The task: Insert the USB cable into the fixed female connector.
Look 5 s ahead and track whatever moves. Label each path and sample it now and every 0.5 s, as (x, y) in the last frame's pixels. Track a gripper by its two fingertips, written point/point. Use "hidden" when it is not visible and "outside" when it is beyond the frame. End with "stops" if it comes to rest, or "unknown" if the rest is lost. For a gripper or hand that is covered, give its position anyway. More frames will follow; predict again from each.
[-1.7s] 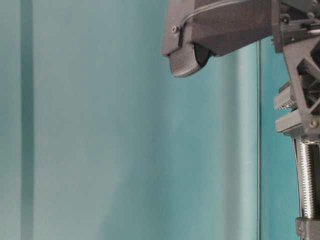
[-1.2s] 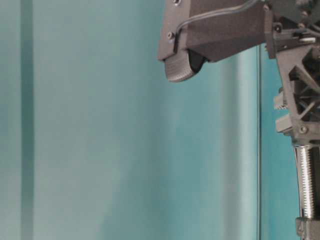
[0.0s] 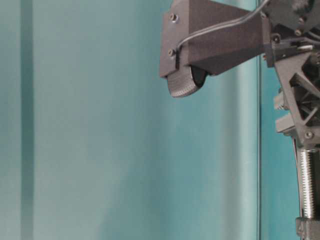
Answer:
right gripper: (318, 101)/(318, 93) (318, 101)/(318, 93) (318, 101)/(318, 93) (318, 101)/(318, 93) (318, 101)/(318, 93) (317, 101)/(317, 92) (316, 100)/(316, 91) (316, 102)/(316, 89) (315, 106)/(315, 85) (311, 98)/(314, 81) (301, 76)/(308, 68)

